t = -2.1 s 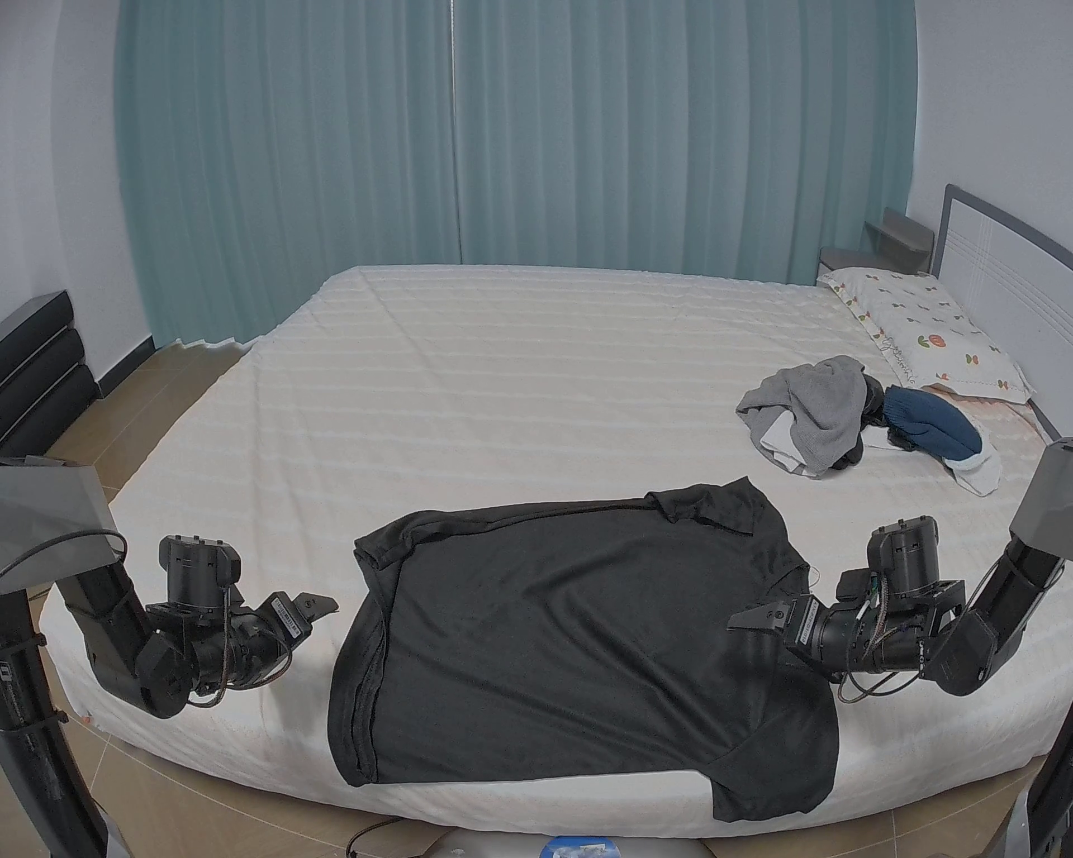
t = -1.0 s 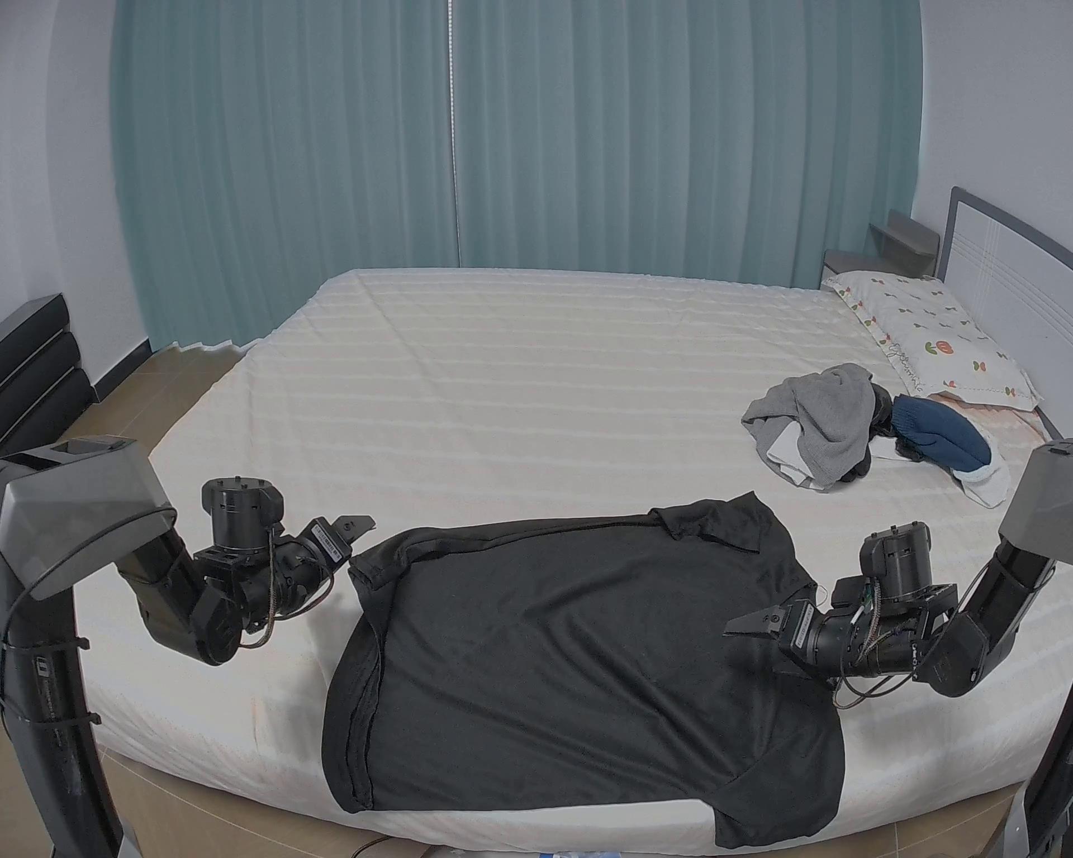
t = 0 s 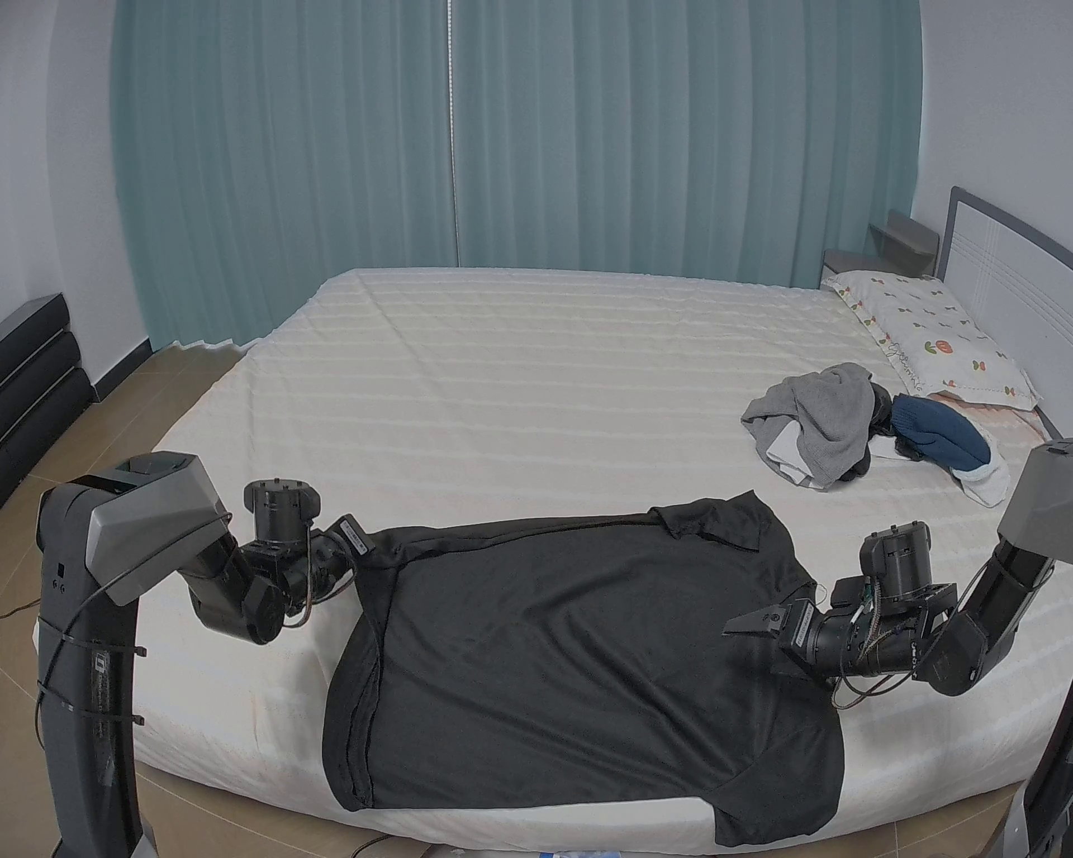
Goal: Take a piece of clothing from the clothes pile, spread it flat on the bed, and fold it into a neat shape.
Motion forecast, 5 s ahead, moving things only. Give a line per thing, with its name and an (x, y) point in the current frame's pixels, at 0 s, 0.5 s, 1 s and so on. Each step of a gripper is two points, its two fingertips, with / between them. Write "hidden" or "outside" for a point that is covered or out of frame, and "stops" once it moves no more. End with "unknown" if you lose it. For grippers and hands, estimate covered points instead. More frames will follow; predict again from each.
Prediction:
black T-shirt: (592, 665) (580, 638) stops
robot's left gripper: (358, 534)/(360, 532) (336, 444)/(339, 442) (332, 476)/(352, 458) (298, 507)/(340, 460) (331, 617)/(379, 564) (401, 678)/(458, 629) (371, 716)/(437, 681) (301, 731)/(367, 700) (291, 722)/(350, 685) (307, 719)/(342, 697) (295, 739)/(298, 737)
robot's right gripper: (729, 620)/(774, 660) (730, 621)/(775, 661) (729, 625)/(775, 664) (729, 628)/(775, 667) (728, 631)/(774, 670) (726, 633)/(772, 671) (726, 634)/(773, 672) (727, 632)/(773, 671) (728, 631)/(774, 670) (743, 621)/(789, 660) (778, 666)/(832, 690)

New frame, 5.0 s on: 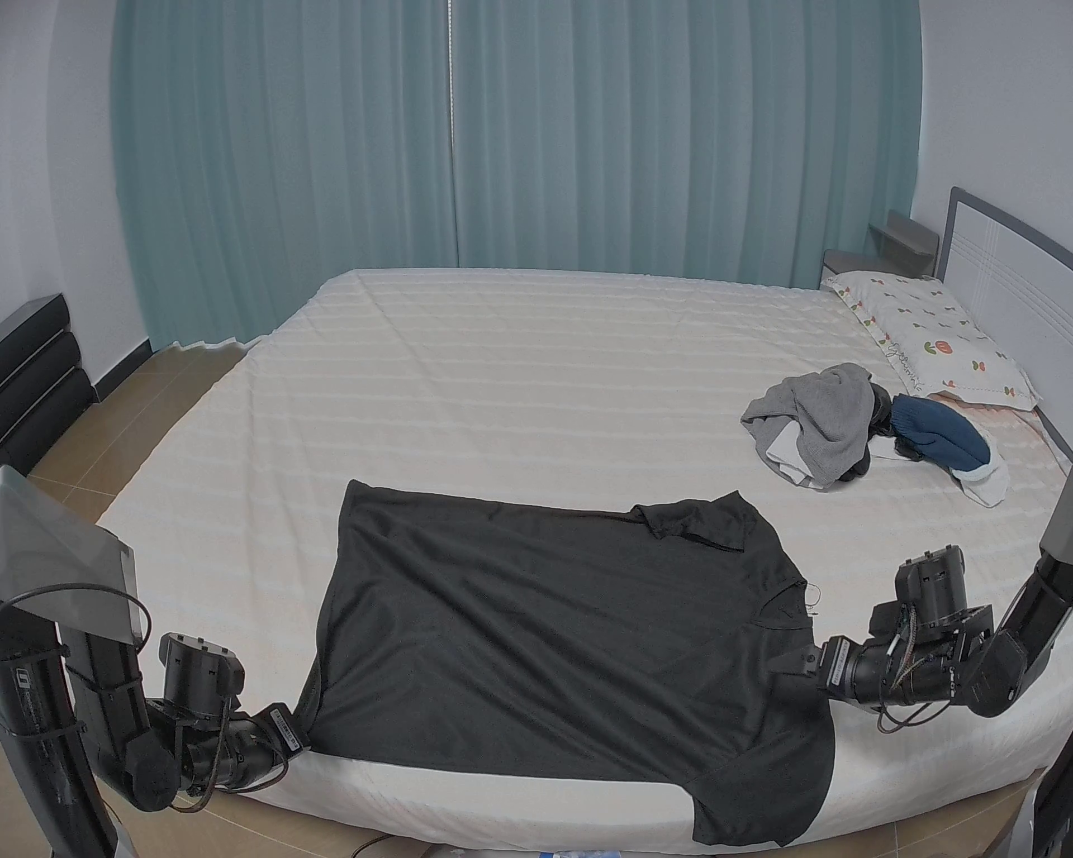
black T-shirt: (575, 645) (563, 650) (563, 650) (564, 650) (566, 651) (569, 652) (571, 658) (573, 667) stops
robot's left gripper: (295, 739)/(298, 737) (273, 749)/(277, 747) (277, 750)/(281, 748) (279, 752)/(282, 749) (283, 754)/(287, 751) (285, 755)/(289, 752) (278, 775)/(282, 773) (276, 788)/(280, 786) (261, 795)/(302, 781) (250, 779)/(310, 752) (242, 771)/(297, 739)
robot's right gripper: (778, 666)/(832, 690) (801, 725)/(858, 737) (813, 752)/(820, 753) (797, 746)/(831, 751) (770, 731)/(821, 746) (807, 760)/(810, 761) (820, 775)/(823, 775) (827, 788)/(831, 788) (805, 787)/(848, 781) (799, 739)/(861, 744) (798, 710)/(857, 724)

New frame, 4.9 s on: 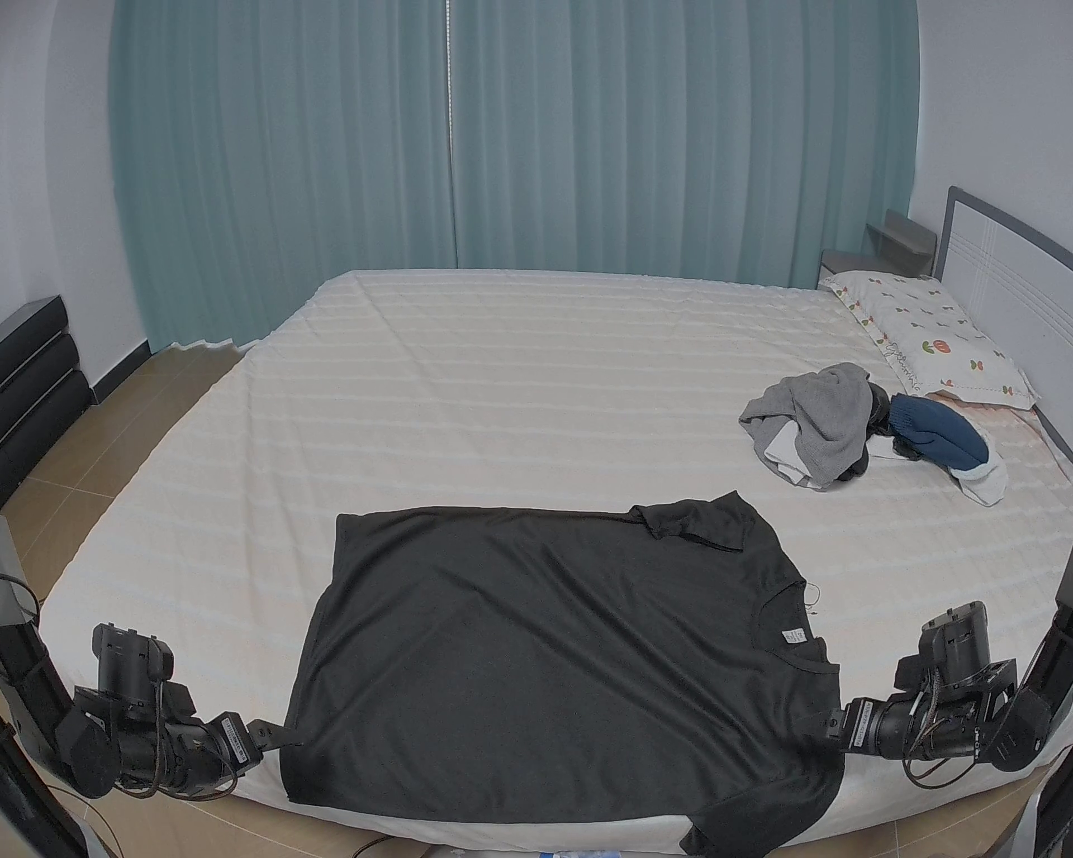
black T-shirt: (573, 670) (607, 672) stops
robot's left gripper: (242, 771)/(298, 739) (243, 769)/(298, 737) (245, 771)/(300, 739) (252, 773)/(306, 741) (272, 747)/(312, 698) (287, 745)/(327, 694) (289, 747)/(328, 697) (289, 747)/(328, 697) (289, 747)/(328, 696) (284, 697)/(316, 639) (301, 557)/(336, 496)
robot's right gripper: (799, 715)/(858, 728) (795, 704)/(854, 718) (794, 688)/(850, 709) (766, 599)/(818, 634) (697, 522)/(748, 563) (680, 514)/(731, 552) (687, 439)/(733, 478) (708, 426)/(752, 463) (736, 466)/(783, 495) (750, 483)/(796, 510) (750, 484)/(795, 515)

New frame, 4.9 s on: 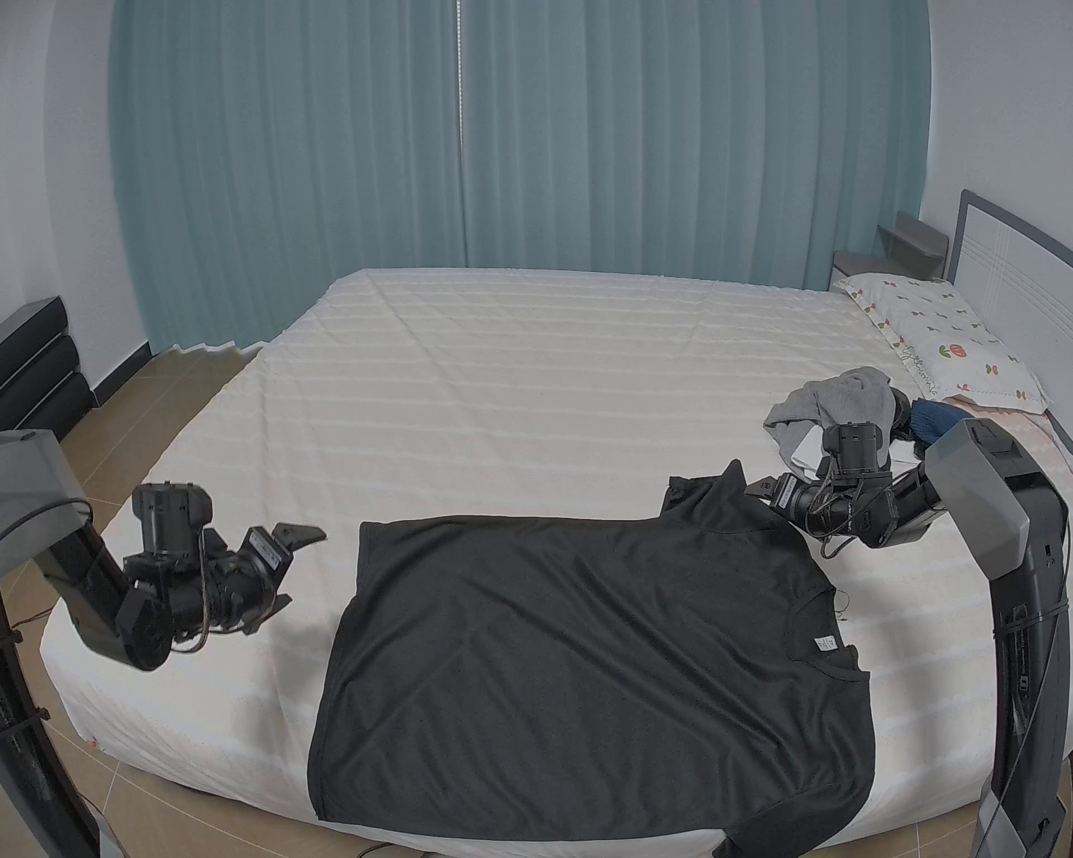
black T-shirt: (602, 679) (602, 679) (602, 679) (602, 679) (602, 679) (602, 678) (602, 666) (602, 645) (602, 645) (603, 650) (604, 654)
robot's left gripper: (293, 584)/(327, 522) (335, 510)/(375, 460) (352, 540)/(396, 499) (378, 521)/(385, 516) (376, 519)/(379, 517) (374, 512)/(376, 510) (365, 490)/(368, 488) (363, 478)/(365, 475) (365, 484)/(367, 481) (365, 499)/(375, 489) (351, 516)/(390, 474)
robot's right gripper: (751, 485)/(796, 515) (748, 479)/(791, 513) (750, 472)/(793, 506) (747, 484)/(791, 518) (746, 486)/(789, 513) (770, 498)/(773, 499) (786, 459)/(788, 461) (796, 430)/(798, 432) (789, 441)/(791, 443) (784, 455)/(787, 458) (769, 456)/(810, 486)

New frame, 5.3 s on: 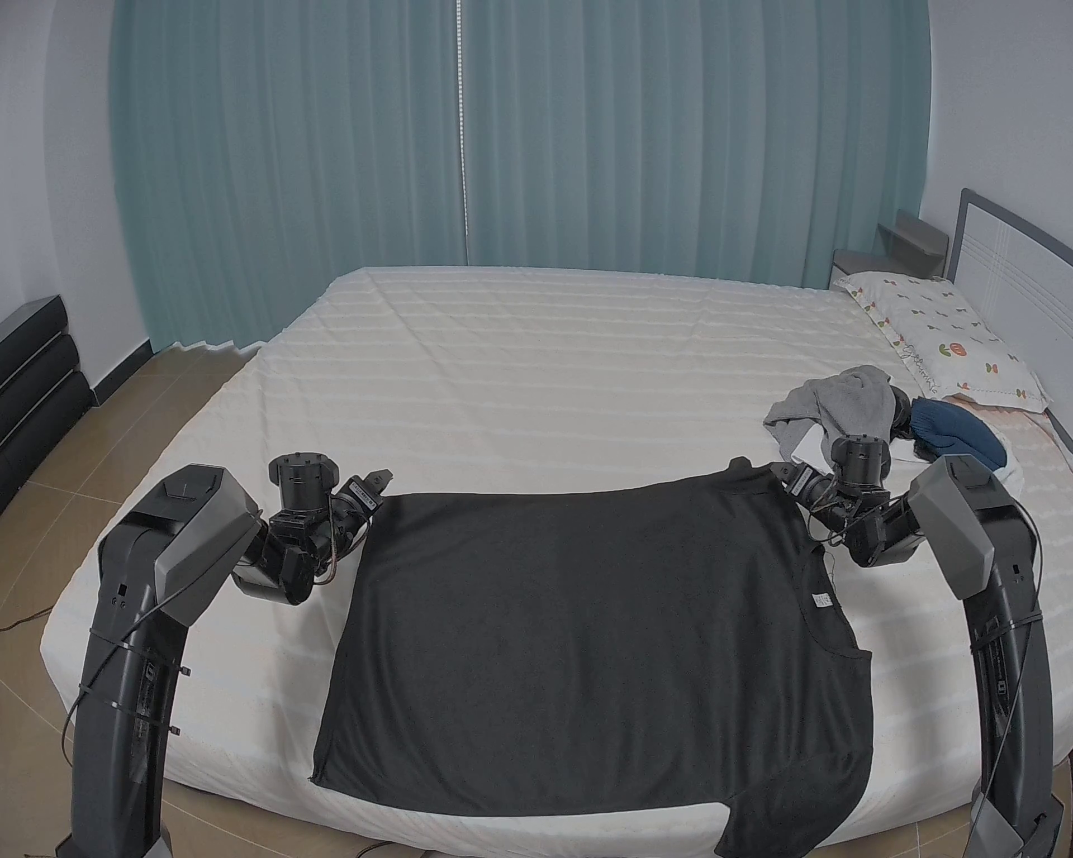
black T-shirt: (604, 654) (604, 654) (601, 620) (593, 592) (577, 590) (558, 597) stops
robot's left gripper: (346, 519)/(384, 476) (323, 521)/(360, 469) (302, 613)/(345, 557) (313, 651)/(350, 586) (311, 672)/(351, 612) (272, 704)/(321, 661) (276, 701)/(326, 664) (282, 689)/(331, 652) (292, 687)/(296, 684) (281, 683)/(285, 680) (281, 682)/(285, 679)
robot's right gripper: (786, 461)/(827, 493) (815, 508)/(855, 548) (830, 573)/(870, 614) (825, 605)/(865, 645) (822, 615)/(862, 654) (818, 624)/(859, 662) (818, 624)/(859, 662) (819, 619)/(859, 657) (817, 627)/(858, 664) (799, 647)/(843, 681) (776, 640)/(820, 673)

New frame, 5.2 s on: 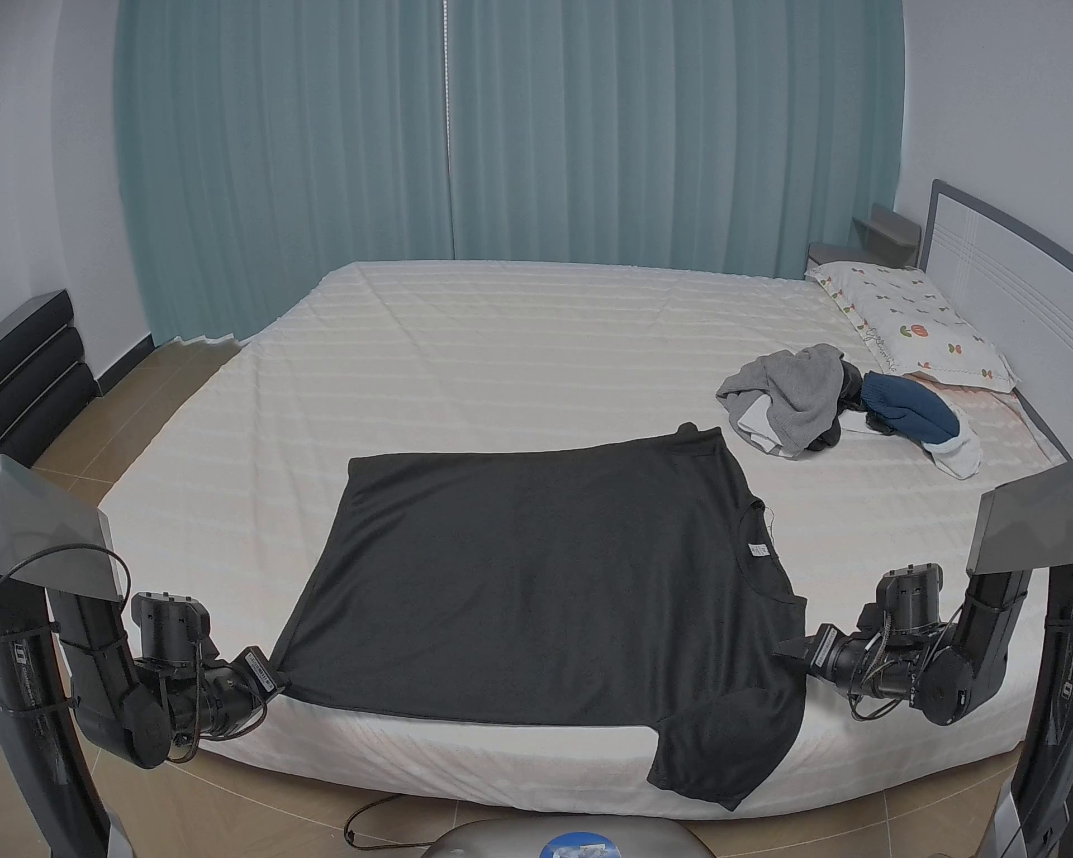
black T-shirt: (557, 595) (557, 592) (557, 590) (557, 590) (557, 590) (557, 590) (560, 591) (563, 600) (563, 618) (563, 636) (563, 647)
robot's left gripper: (281, 682)/(284, 679) (282, 683)/(285, 680) (282, 680)/(285, 677) (282, 678)/(285, 675) (283, 679)/(286, 675) (283, 679)/(286, 675) (281, 680)/(284, 677) (273, 693)/(276, 691) (262, 713)/(266, 712) (254, 729)/(258, 729) (245, 758)/(250, 758)
robot's right gripper: (782, 641)/(801, 655) (784, 611)/(786, 613) (764, 599)/(804, 630) (771, 664)/(815, 681) (753, 682)/(798, 694) (782, 703)/(785, 704) (808, 711)/(810, 711) (819, 740)/(822, 741) (828, 763)/(831, 763) (838, 781)/(842, 781) (844, 791)/(848, 790)

